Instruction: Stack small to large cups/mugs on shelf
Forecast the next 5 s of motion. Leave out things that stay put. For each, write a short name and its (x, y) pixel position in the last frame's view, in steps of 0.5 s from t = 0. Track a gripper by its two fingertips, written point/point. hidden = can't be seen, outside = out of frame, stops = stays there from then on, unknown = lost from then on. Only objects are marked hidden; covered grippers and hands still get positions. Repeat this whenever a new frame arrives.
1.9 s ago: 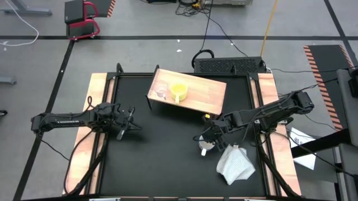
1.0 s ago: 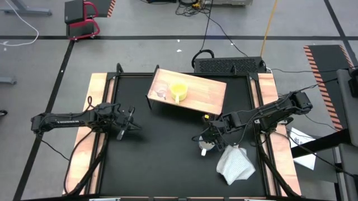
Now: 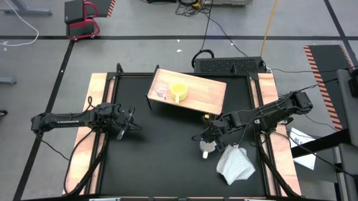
white patterned mug: (208, 147) (206, 145) (204, 144) (204, 140) (205, 136) (206, 131) (204, 127) (203, 126) (203, 120) (203, 113) (205, 106)
right gripper: (205, 143)/(204, 141) (204, 141)/(202, 139) (202, 139)/(200, 138) (202, 135)/(201, 134) (204, 130)/(203, 128) (205, 124)/(204, 122) (204, 120)/(203, 117) (203, 118)/(202, 116) (203, 113)/(202, 110) (203, 105)/(202, 103) (206, 98)/(205, 96)

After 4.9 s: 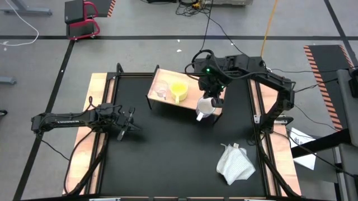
white patterned mug: (205, 108) (205, 101) (204, 98) (204, 95) stops
right gripper: (206, 99)/(205, 97) (205, 93)/(205, 90) (205, 90)/(204, 88) (204, 88)/(204, 85) stops

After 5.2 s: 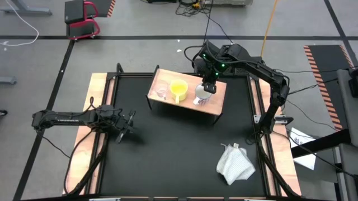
left gripper: (138, 132)/(139, 131) (138, 132)/(139, 131) (138, 132)/(139, 131) (138, 132)/(139, 131) (138, 132)/(139, 131) (138, 132)/(139, 131) (138, 132)/(139, 131) (138, 132)/(139, 131) (139, 131)/(140, 130) (143, 125)/(143, 124) (143, 126)/(143, 125)
right gripper: (203, 86)/(202, 84) (203, 88)/(202, 82) (205, 86)/(204, 78) (215, 84)/(214, 76) (230, 83)/(230, 76) (238, 96)/(237, 93) (239, 107)/(238, 106) (235, 114)/(234, 113) (226, 117)/(226, 116) (223, 121)/(223, 119) (223, 127)/(223, 126)

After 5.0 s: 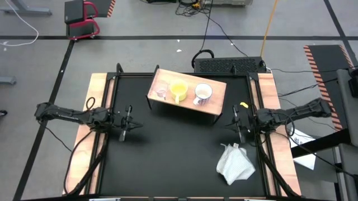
right gripper: (223, 127)/(223, 126) (225, 129)/(225, 128) (224, 129)/(224, 128) (223, 127)/(223, 126) (222, 123)/(222, 122) (221, 120)/(221, 119) (220, 121)/(220, 120) stops

